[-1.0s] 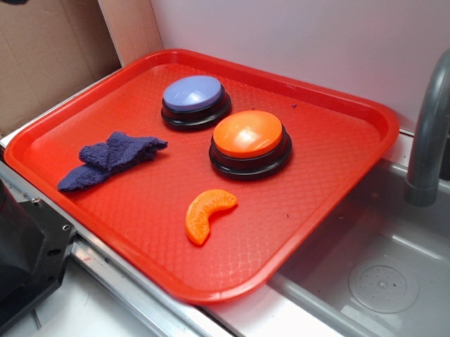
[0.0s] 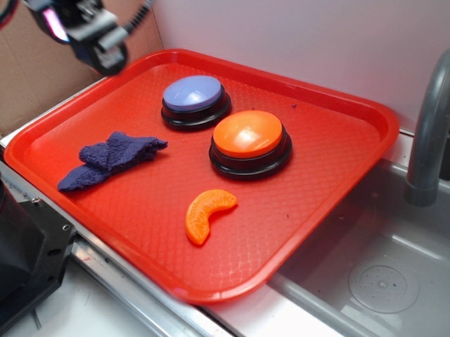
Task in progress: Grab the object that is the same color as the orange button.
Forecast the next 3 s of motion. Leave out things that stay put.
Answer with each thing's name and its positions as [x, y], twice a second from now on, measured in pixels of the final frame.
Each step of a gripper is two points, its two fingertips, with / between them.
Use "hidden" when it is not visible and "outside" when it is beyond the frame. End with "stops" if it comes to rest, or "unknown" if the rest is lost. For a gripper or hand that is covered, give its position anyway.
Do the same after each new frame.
orange toy fruit slice: [207, 213] [207, 213] [207, 213] [207, 213] [207, 213] [206, 212] [198, 206]
robot's right gripper: [78, 41]/[114, 62] [172, 116]/[209, 144] [200, 165]/[234, 199] [210, 187]/[245, 219] [210, 197]/[243, 225] [213, 201]/[234, 216] [206, 201]/[226, 217]

